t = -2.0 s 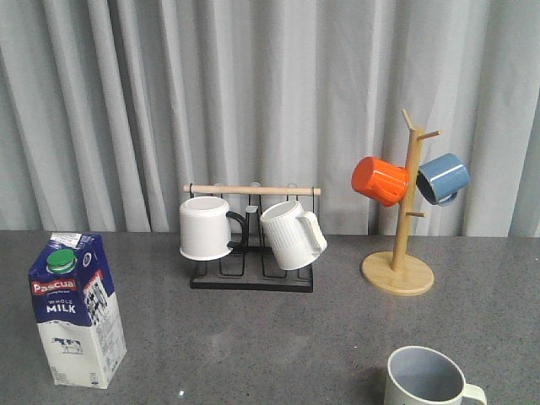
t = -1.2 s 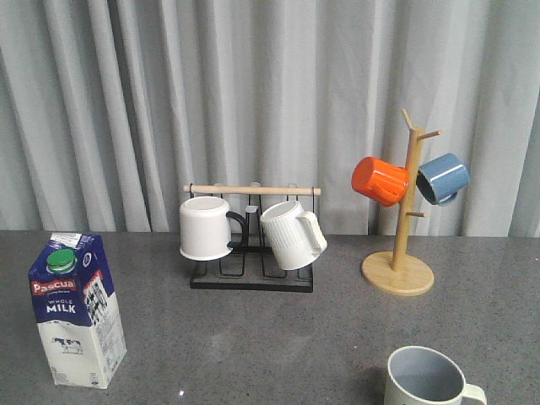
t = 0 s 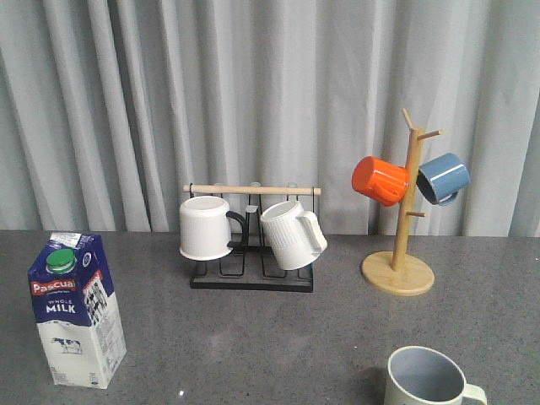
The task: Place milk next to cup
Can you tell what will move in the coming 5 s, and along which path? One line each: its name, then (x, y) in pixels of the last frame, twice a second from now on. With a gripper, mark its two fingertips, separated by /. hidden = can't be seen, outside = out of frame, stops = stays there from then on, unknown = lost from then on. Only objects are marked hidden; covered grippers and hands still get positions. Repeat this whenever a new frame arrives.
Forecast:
white HOME mug: (429, 390) (429, 390) (429, 390) (431, 388) (432, 386) (361, 342) (303, 363) (296, 372) stops
robot's right gripper: outside outside outside outside outside (394, 337)/(397, 336) (336, 360)/(339, 358) (332, 373)/(354, 361) (381, 353)/(404, 340) (536, 365)/(536, 364) outside

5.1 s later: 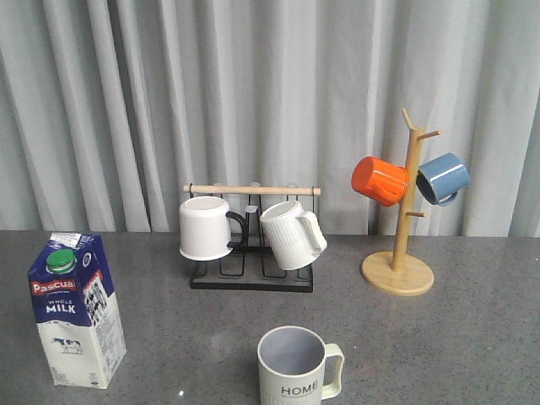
blue and white milk carton: (78, 311) (78, 311) (78, 311) (81, 310) (85, 308) (89, 307) (129, 308) (190, 310) (204, 345) (204, 351) (210, 356)
robot's left gripper: outside outside outside/(20, 200) (21, 239)/(60, 236) (43, 261)/(79, 258) (59, 287)/(90, 284) (123, 238)/(146, 231) (173, 275)/(199, 278) (193, 316)/(219, 324) (194, 323)/(221, 331) (194, 310)/(232, 317)

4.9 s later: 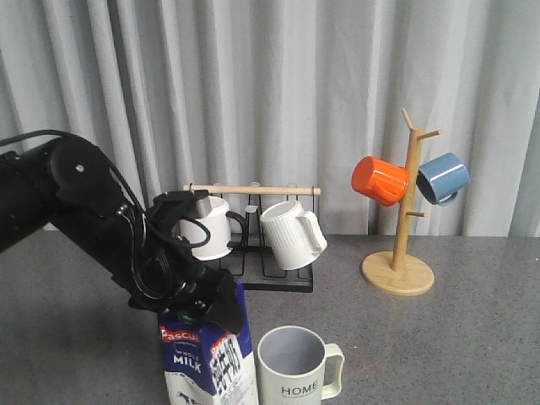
robot's left gripper: (197, 318)/(234, 325) (166, 250)/(203, 256) (17, 178)/(17, 179) outside outside outside outside outside stops

